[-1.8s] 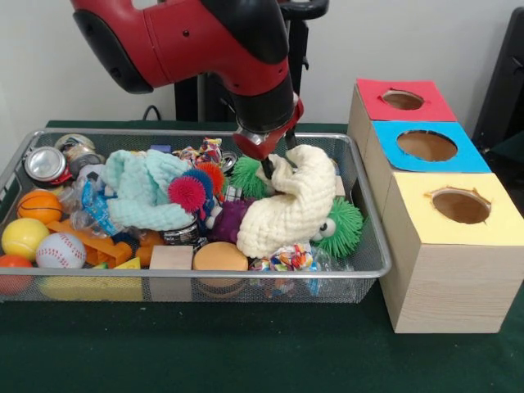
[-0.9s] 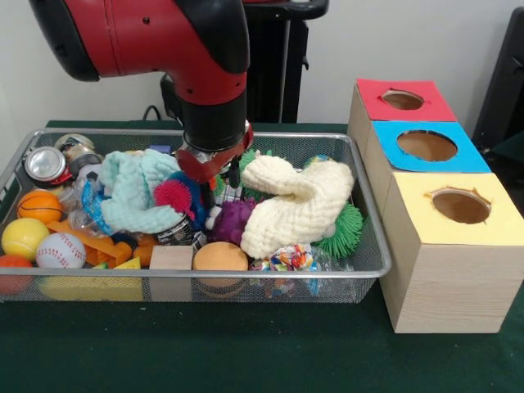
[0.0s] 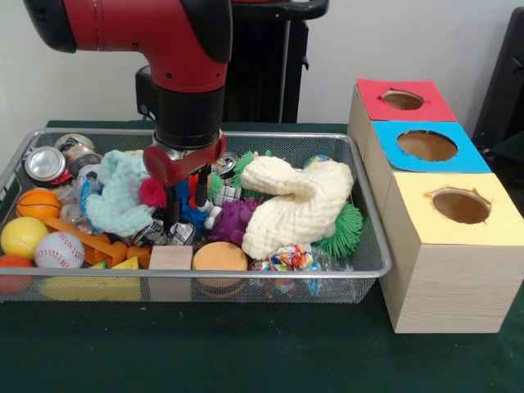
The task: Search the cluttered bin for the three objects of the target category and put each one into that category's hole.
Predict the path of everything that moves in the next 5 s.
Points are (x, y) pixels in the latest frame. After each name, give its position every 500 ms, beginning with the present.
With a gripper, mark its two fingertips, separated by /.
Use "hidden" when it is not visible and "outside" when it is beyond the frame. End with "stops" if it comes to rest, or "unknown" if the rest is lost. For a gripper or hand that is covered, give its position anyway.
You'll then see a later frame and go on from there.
gripper: (196, 207)/(177, 220) (193, 209)/(175, 222) (177, 210)/(160, 222) (140, 201)/(123, 211) (95, 193)/(73, 201) (73, 195)/(49, 202) (75, 187)/(48, 195) (86, 176)/(60, 186) (85, 198)/(60, 209) (84, 211)/(58, 223) (89, 215)/(63, 226)

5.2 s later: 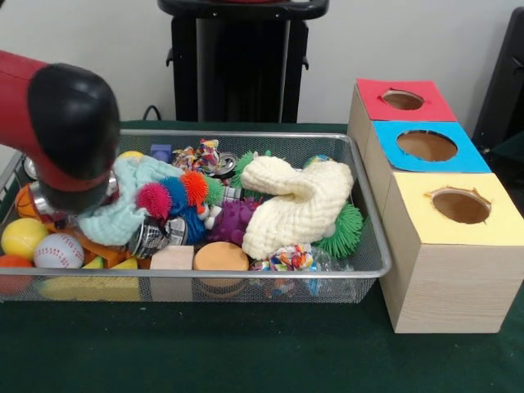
mint knitted cloth: (122, 200) (131, 194) (153, 186) (182, 177) (188, 179) (185, 183) (164, 186) (154, 184) stops
multicoloured spiky caterpillar toy: (179, 193) (185, 192) (199, 190) (215, 188) (218, 188) (217, 188) (211, 189) stops
crushed black can: (159, 235) (161, 234) (173, 232) (190, 229) (188, 229) (187, 229) (183, 230) stops
crushed clear bottle with blue label: hidden (101, 219) (123, 221) (143, 223) (131, 238) (130, 239) (125, 241) stops
gripper: (90, 217)/(62, 227) (103, 209)/(76, 220) (146, 210)/(121, 223) (171, 201)/(148, 215) (173, 201)/(148, 215) (158, 194)/(135, 207) (125, 190)/(103, 202) (83, 192)/(57, 202) (49, 194)/(19, 203) (61, 181)/(34, 191) (70, 177)/(45, 187)

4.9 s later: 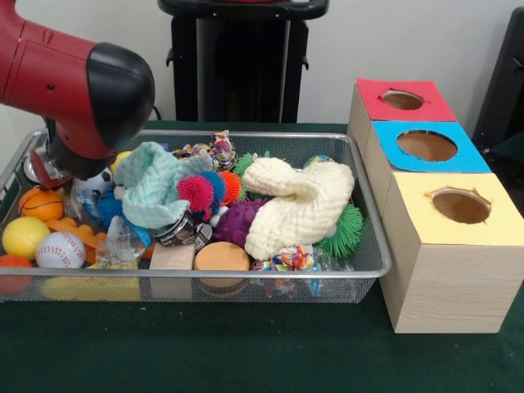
small yellow plush toy: (61, 189) (61, 189) (61, 189) (61, 189) (61, 189) (59, 189) (54, 188) (52, 188) (48, 191) (49, 192) hidden
crushed black can: (182, 230) (182, 230) (182, 230) (182, 230) (182, 230) (182, 230) (182, 230) (182, 230) (183, 230) (192, 230) (199, 229)
small orange basketball: (41, 207) (41, 207) (41, 207) (41, 207) (42, 207) (43, 206) (43, 208) (44, 209) (50, 213) (61, 216) (74, 214)
crushed clear bottle with blue label: (124, 242) (124, 242) (124, 242) (124, 242) (124, 242) (124, 242) (124, 242) (124, 242) (129, 242) (137, 243) (140, 243)
gripper: (72, 177)/(46, 188) (61, 174)/(35, 185) (57, 178)/(31, 189) (59, 177)/(33, 187) (59, 177)/(32, 186) (57, 184)/(29, 192) (56, 191)/(28, 198) (58, 194)/(30, 200) (66, 210)/(39, 217) (78, 216)/(50, 224) (97, 201)/(71, 212)

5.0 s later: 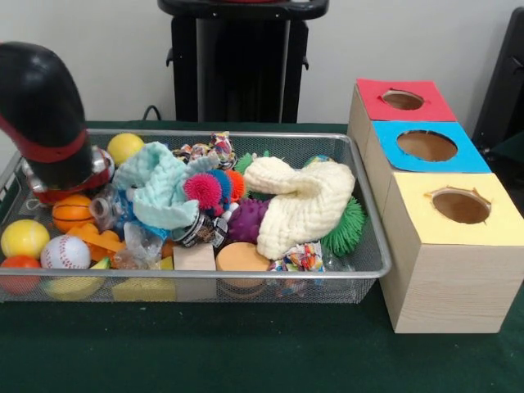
small orange basketball: (74, 214) (83, 205) (70, 207) (64, 209) (63, 210) (63, 210) (61, 211) (57, 213) stops
gripper: (97, 201)/(71, 212) (126, 177)/(104, 190) (115, 204)/(93, 218) (84, 214)/(60, 225) (80, 181)/(56, 192) (76, 166)/(53, 176) (76, 170)/(53, 181) (62, 178)/(38, 187) (63, 180)/(39, 190) (57, 181)/(33, 191) (64, 167)/(39, 176)

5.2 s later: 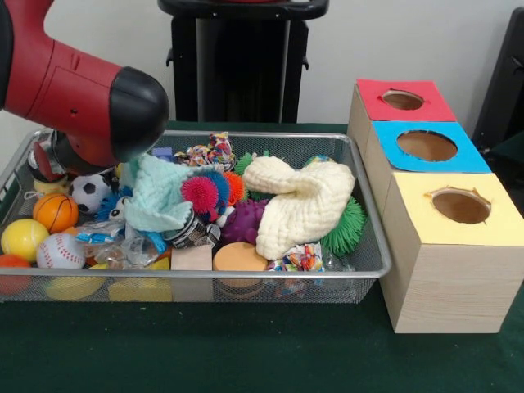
small orange basketball: (56, 214) (57, 214) (64, 212) (75, 206) (72, 208) (69, 210) (69, 210) (70, 208) (69, 209) stops
small soccer ball: (90, 193) (94, 195) (100, 189) (112, 181) hidden (108, 188) stops
gripper: (66, 161)/(41, 171) (58, 190)/(32, 199) (56, 206)/(31, 215) (78, 184)/(54, 193) (77, 180)/(53, 190) (62, 188)/(38, 198) (50, 189)/(26, 199) (58, 169)/(34, 179) (57, 178)/(33, 187) (58, 182)/(33, 191) (61, 201)/(35, 210)

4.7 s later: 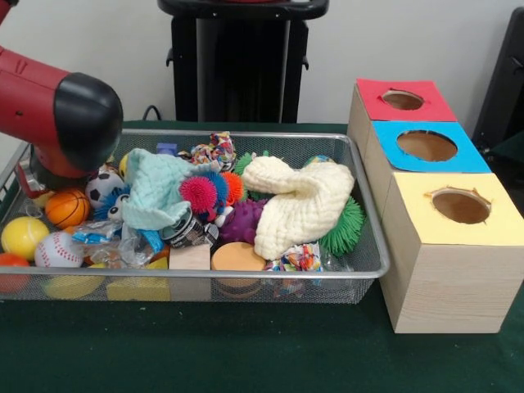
small yellow plush toy: (45, 192) (47, 195) hidden hidden hidden hidden (76, 177) (87, 174) (107, 164) (131, 133) (165, 119)
small orange basketball: (67, 209) (65, 210) (64, 214) (66, 214) (67, 214) (70, 212) (75, 209) (81, 209) (77, 210) (58, 210) (54, 210)
crushed red can: hidden hidden hidden (51, 161) (51, 161) (51, 162) (51, 164) (55, 176) (58, 187) stops
small soccer ball: (106, 190) (111, 192) stops
gripper: (60, 186)/(34, 195) (61, 204)/(35, 212) (53, 209)/(53, 209) (55, 202)/(55, 202) (54, 204)/(54, 204) (58, 207)/(58, 207) (70, 198)/(70, 198) (92, 189)/(92, 189) (117, 185)/(117, 185) (138, 154)/(138, 154) (171, 136)/(171, 136)

